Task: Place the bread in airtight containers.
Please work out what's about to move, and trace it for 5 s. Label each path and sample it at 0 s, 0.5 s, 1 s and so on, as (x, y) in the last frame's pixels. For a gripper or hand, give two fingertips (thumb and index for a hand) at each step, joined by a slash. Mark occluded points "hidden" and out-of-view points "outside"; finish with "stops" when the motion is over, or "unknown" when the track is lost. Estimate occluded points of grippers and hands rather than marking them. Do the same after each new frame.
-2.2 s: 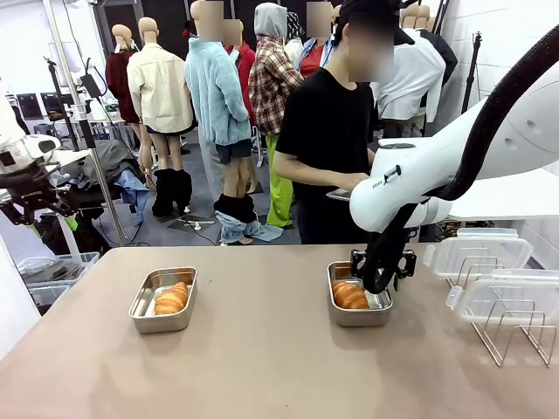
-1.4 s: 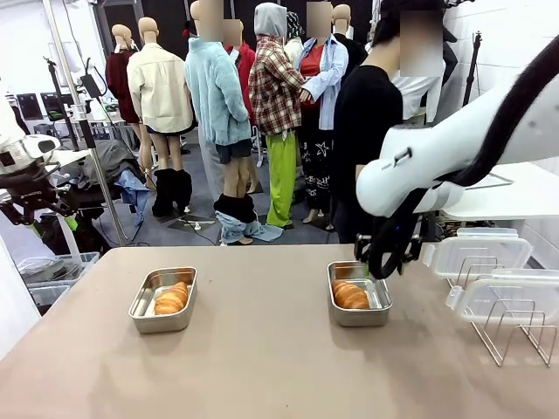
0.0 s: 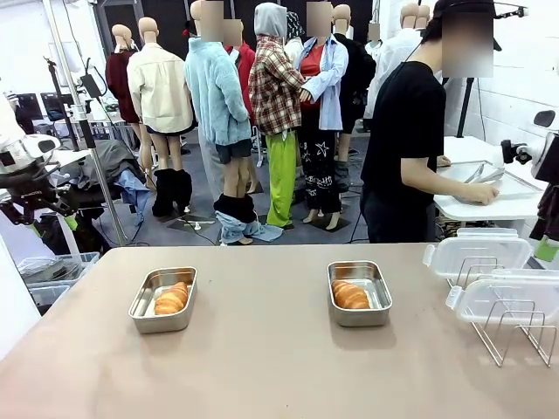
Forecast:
hand on the left: (493, 187)/(499, 193) (495, 187)/(500, 193) (482, 188)/(486, 194) (455, 190)/(458, 196) (394, 216)/(393, 223) (315, 238)/(311, 245) (297, 241)/(292, 248) (280, 244)/(276, 251) (268, 247)/(264, 255) (255, 250)/(251, 258) (245, 251)/(242, 260)
hand on the right: (444, 163)/(451, 163) (444, 166)/(451, 165) (444, 169)/(452, 167) (444, 175)/(452, 173) (441, 168)/(449, 166) (420, 113)/(429, 107) (378, 78)/(383, 66) (355, 82)/(358, 70) (357, 144)/(361, 139) (359, 206)/(365, 208) (361, 244)/(369, 250)
robot's right gripper: (539, 241)/(544, 259) (526, 238)/(557, 259) stops

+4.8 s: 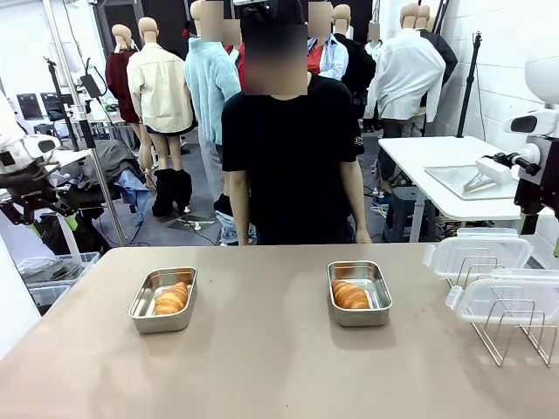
clear plastic lid: (512, 299) (512, 299) (512, 299) (512, 299) (512, 298) (512, 297) (511, 293) (508, 276) (505, 259) (492, 224) (441, 189)
robot's right gripper: (528, 236)/outside (528, 236)/outside (517, 255)/(544, 279) (507, 268)/(526, 294) (502, 276)/(518, 300) (503, 282)/(512, 295) (506, 288)/(508, 290) (506, 286)/(507, 289) (505, 284)/(507, 286) (497, 211)/(499, 213) (421, 164)/(421, 165)

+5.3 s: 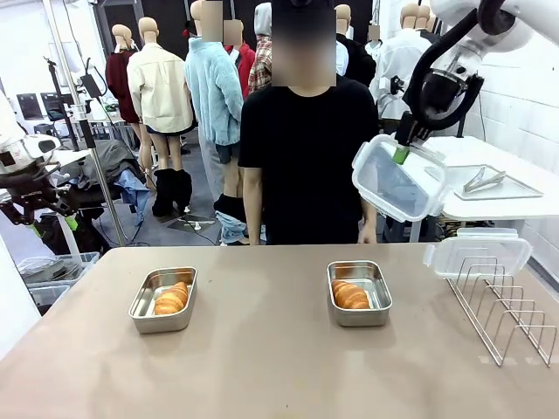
clear plastic lid: (400, 178) (396, 179) (397, 178) (397, 178) (385, 180) (363, 180) (350, 170) (340, 173) (332, 179) (325, 184) (294, 196)
hand on the left: (259, 253)/(255, 262) (259, 253)/(256, 262) (259, 253)/(256, 262) (259, 253)/(256, 262) (259, 253)/(255, 262) (256, 253)/(253, 262) (251, 253)/(247, 262) (243, 253)/(239, 262) (246, 250)/(241, 259) (257, 245)/(250, 254) (240, 236)/(232, 245)
hand on the right: (360, 242)/(369, 249) (359, 171)/(377, 164) (343, 168)/(392, 165) (350, 169)/(392, 164) (357, 166)/(388, 164) (365, 160)/(378, 162) (360, 155)/(367, 151) (351, 157)/(356, 153) (345, 159)/(347, 157) (341, 160)/(340, 161) (314, 180)/(312, 182)
robot's right gripper: (397, 163)/(396, 162) (394, 164)/(392, 163) (394, 164)/(392, 163) (394, 164)/(392, 163) (403, 157)/(398, 154) (466, 159)/(474, 163) (482, 180)/(501, 197) stops

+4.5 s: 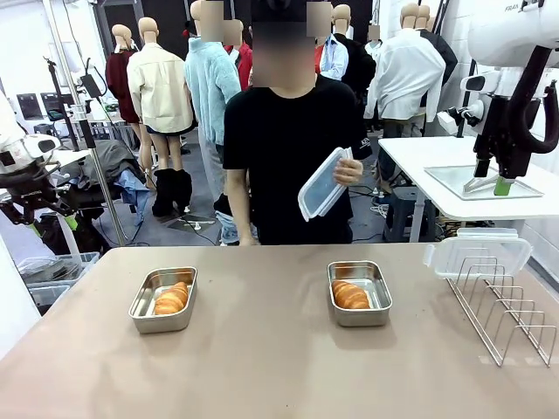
clear plastic lid: (325, 184) (294, 196) (263, 208) (231, 220) (164, 276) (163, 291) (161, 292) (163, 290) stops
hand on the left: (257, 245)/(250, 254) (240, 236)/(232, 245) (224, 227)/(214, 235) (208, 217)/(196, 226) (142, 275)/(128, 280) (141, 289)/(128, 295) (142, 290)/(121, 303) (143, 292)/(124, 305) (145, 293)/(126, 308) (150, 301)/(138, 315) (165, 306)/(154, 324)
hand on the right: (341, 160)/(340, 161) (314, 180)/(312, 182) (286, 199)/(283, 204) (258, 219)/(255, 226) (196, 269)/(203, 279) (191, 281)/(202, 291) (189, 285)/(199, 306) (180, 286)/(184, 304) (171, 287)/(169, 301) (174, 263)/(162, 276) (182, 263)/(171, 270)

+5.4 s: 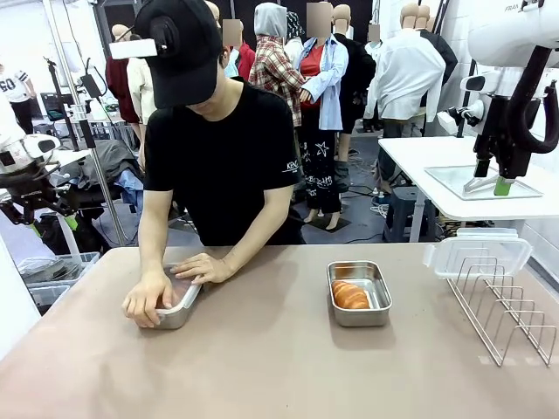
hand on the left: (168, 306)/(157, 323) (198, 245)/(185, 258) (216, 238)/(205, 250) (230, 245)/(224, 255) (245, 251)/(243, 260) (249, 251)/(245, 260) (266, 252)/(262, 261) (269, 251)/(266, 260) stops
hand on the right: (182, 264)/(171, 271) (274, 229)/(282, 237) (312, 228)/(321, 236) (335, 236)/(343, 244) (359, 244)/(364, 251) (361, 244)/(367, 251) (372, 246)/(376, 253) stops
robot's right gripper: (481, 178)/(499, 195) (481, 178)/(499, 195) (481, 178)/(499, 195) (481, 178)/(499, 195) (481, 178)/(499, 195) (481, 178)/(499, 195) (478, 188)/(496, 205) (473, 210)/(487, 227) (470, 227)/(483, 241) (465, 235)/(477, 249) (462, 241)/(471, 254)

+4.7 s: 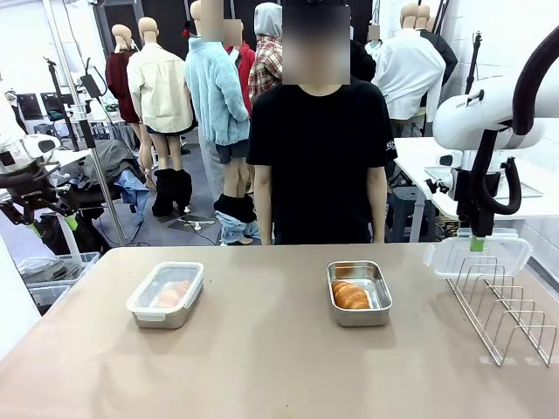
clear plastic lid: (480, 256) (479, 254) (478, 251) (479, 251) (480, 234) (470, 181) (444, 141) (427, 140) stops
hand on the right: (375, 245)/(379, 252) (374, 245)/(378, 252) (374, 245)/(378, 252) (374, 245)/(378, 252) (373, 245)/(378, 252) (372, 245)/(377, 252) (384, 228)/(384, 230) (417, 186)/(404, 177) (421, 164)/(418, 156) (419, 154)/(425, 149) (418, 156)/(425, 152)
robot's right gripper: (464, 238)/(475, 252) (462, 243)/(469, 254) (465, 246)/(467, 249) (465, 247)/(465, 248) (466, 242)/(467, 243) (464, 162)/(465, 163) (418, 133)/(419, 134) (412, 135)/(412, 136) (413, 134)/(413, 135) stops

